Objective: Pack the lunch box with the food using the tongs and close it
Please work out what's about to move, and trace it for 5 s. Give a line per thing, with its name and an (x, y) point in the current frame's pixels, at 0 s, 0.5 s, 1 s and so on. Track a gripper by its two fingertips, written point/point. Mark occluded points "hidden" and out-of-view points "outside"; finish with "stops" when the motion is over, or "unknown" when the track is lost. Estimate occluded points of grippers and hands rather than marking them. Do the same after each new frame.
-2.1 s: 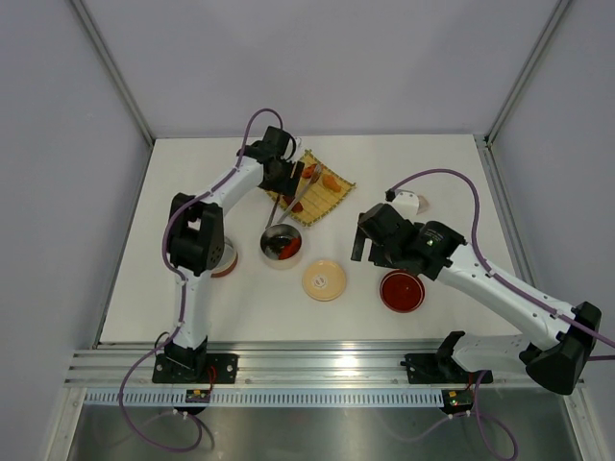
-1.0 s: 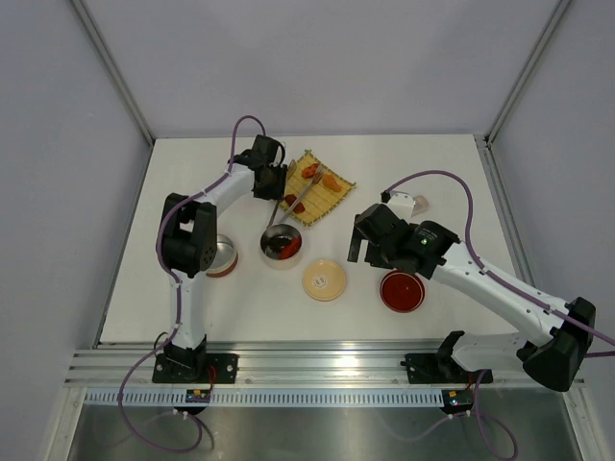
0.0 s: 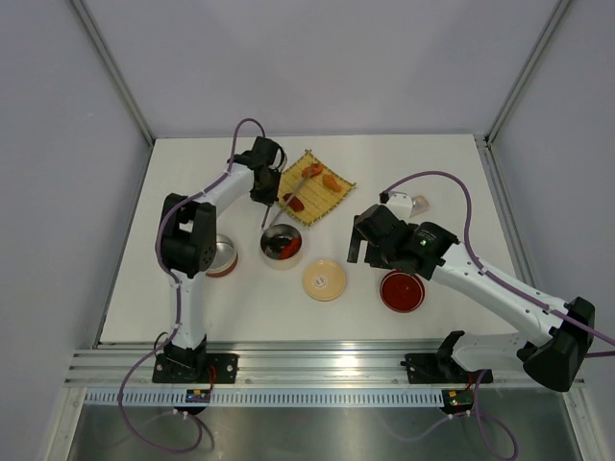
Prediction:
metal tongs: (284, 193) (263, 181) (219, 183) (219, 197) (219, 197) (219, 197) (221, 196) (218, 164) (262, 167) (281, 166) (292, 174)
robot's left gripper: (270, 204)/(270, 204) (255, 188)/(256, 188) (210, 197)/(210, 197) (201, 207)/(225, 202) (199, 202)/(228, 194) (208, 214)/(232, 208) (219, 206)/(225, 205) (217, 161)/(222, 160) (266, 178)/(276, 180) (275, 170)/(286, 173) (281, 177)/(295, 182)

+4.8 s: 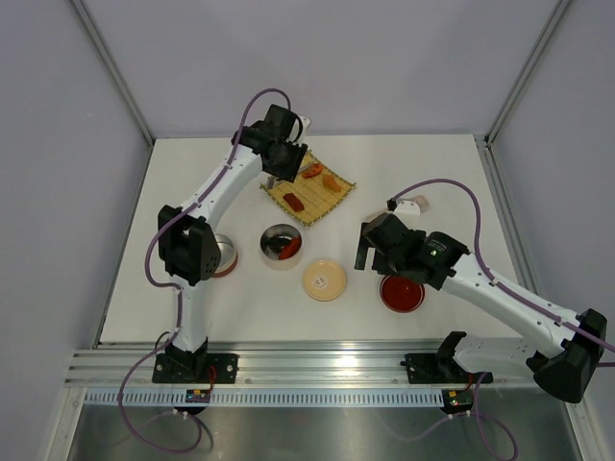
metal tongs: (290, 172) (293, 177) (295, 180) (294, 178) (284, 179) (243, 213) (213, 253) (209, 272) stops
red-orange food piece: (311, 170) (311, 170) (311, 169) (309, 164) (299, 163) (254, 192) (220, 231) hidden hidden hidden hidden
robot's left gripper: (280, 174)/(292, 179) (282, 177)/(296, 183) (284, 184)/(297, 190) (287, 184)/(294, 187) (282, 176)/(289, 179) (237, 211)/(246, 211) (204, 265)/(213, 263) (201, 277)/(210, 275) (202, 282)/(211, 279) (203, 283)/(217, 280) (200, 280)/(217, 275)
robot's right gripper: (361, 259)/(397, 263) (362, 260)/(398, 264) (363, 260)/(399, 265) (362, 260)/(399, 264) (363, 260)/(399, 264) (362, 259)/(399, 263) (359, 258)/(395, 262) (355, 261)/(390, 263) (349, 260)/(384, 262) (345, 257)/(381, 258) (342, 258)/(377, 259)

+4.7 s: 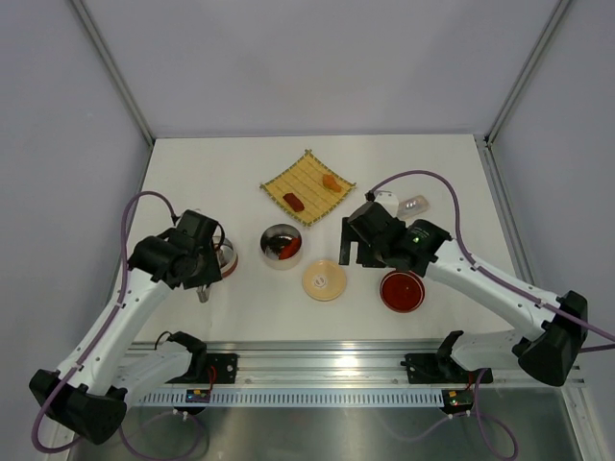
metal tongs: (209, 273) (208, 272) (196, 234) (216, 175) (222, 190) (224, 196) stops
cream round lid: (324, 279) (324, 279) (324, 279) (324, 279) (324, 279) (324, 279) (324, 277) (326, 261) (327, 244) (295, 243) (279, 245)
robot's left gripper: (203, 281)/(216, 277) (205, 278)/(211, 277) (198, 232)/(203, 231) (218, 172)/(222, 171) (206, 174)/(237, 163) (253, 251)/(280, 250) (220, 245)/(252, 241) (205, 246)/(239, 241) (199, 243)/(235, 239) (191, 242)/(227, 237) (190, 243)/(226, 236)
robot's right gripper: (343, 256)/(379, 257) (341, 257)/(376, 258) (340, 258)/(375, 259) (336, 250)/(372, 252) (357, 261)/(393, 265) (345, 265)/(380, 268) (334, 275)/(357, 277) (341, 277)/(341, 277) (357, 252)/(357, 252) (314, 237)/(314, 237) (301, 242)/(301, 242)

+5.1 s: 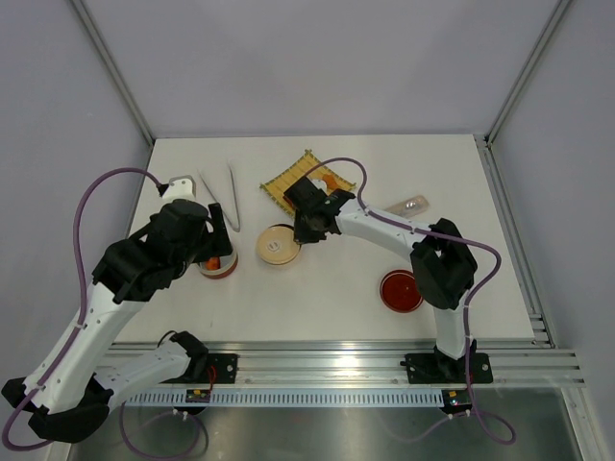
red round lid: (402, 291) (402, 291) (402, 291) (402, 291) (402, 291) (402, 291) (402, 291) (398, 291) (381, 283) (352, 262) (340, 262)
robot's left gripper: (190, 243)/(226, 236) (190, 243)/(226, 236) (197, 244)/(233, 238) (235, 244)/(265, 242) (265, 235)/(288, 235) (272, 237)/(293, 239) (275, 226)/(299, 229) (244, 244)/(272, 245) (240, 251)/(270, 252) (289, 286)/(317, 293) (308, 273)/(333, 279)
robot's right gripper: (301, 242)/(301, 242) (304, 237)/(304, 237) (300, 236)/(307, 236) (309, 226)/(335, 228) (372, 238)/(399, 246) (378, 248)/(405, 256) (380, 251)/(408, 260) (375, 286)/(394, 292) (367, 285)/(367, 285) (337, 249)/(337, 249) (327, 247)/(327, 247)

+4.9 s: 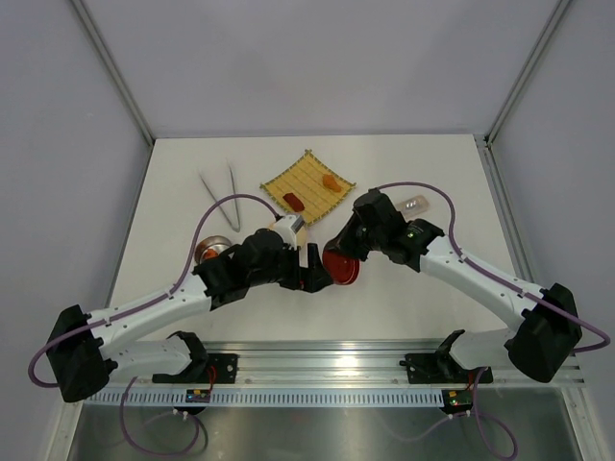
red round lid: (341, 262) (337, 261) (334, 259) (333, 258) (305, 244) (266, 225) hidden (220, 252) stops
robot's left gripper: (306, 274)/(332, 280) (312, 270)/(335, 275) (319, 267)/(331, 268) (317, 266)/(331, 266) (321, 263)/(327, 263) (283, 237)/(290, 236) (215, 234)/(222, 235) (216, 240)/(222, 242) (216, 247)/(221, 250) (212, 245)/(231, 255) (211, 245)/(239, 257)
robot's right gripper: (328, 248)/(328, 248) (324, 247)/(324, 247) (321, 244)/(321, 244) (321, 243)/(321, 243) (317, 239)/(324, 244) (376, 220)/(404, 238) (387, 240)/(419, 257) (381, 243)/(414, 259) stops

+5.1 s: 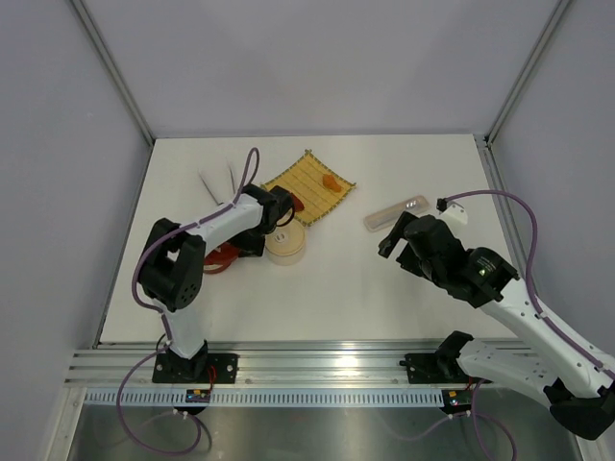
red round lid: (219, 253) (221, 245) (230, 234) (232, 232) (232, 232) (233, 232) (230, 225) (218, 229) (210, 250) stops
robot's left gripper: (209, 245)/(238, 254) (201, 250)/(233, 253) (208, 237)/(238, 237) (218, 222)/(244, 222) (223, 220)/(244, 219) (229, 224)/(238, 224) (229, 219)/(230, 219) (208, 235)/(208, 235) (208, 239)/(208, 239) (207, 243)/(208, 243) (207, 247)/(208, 246)

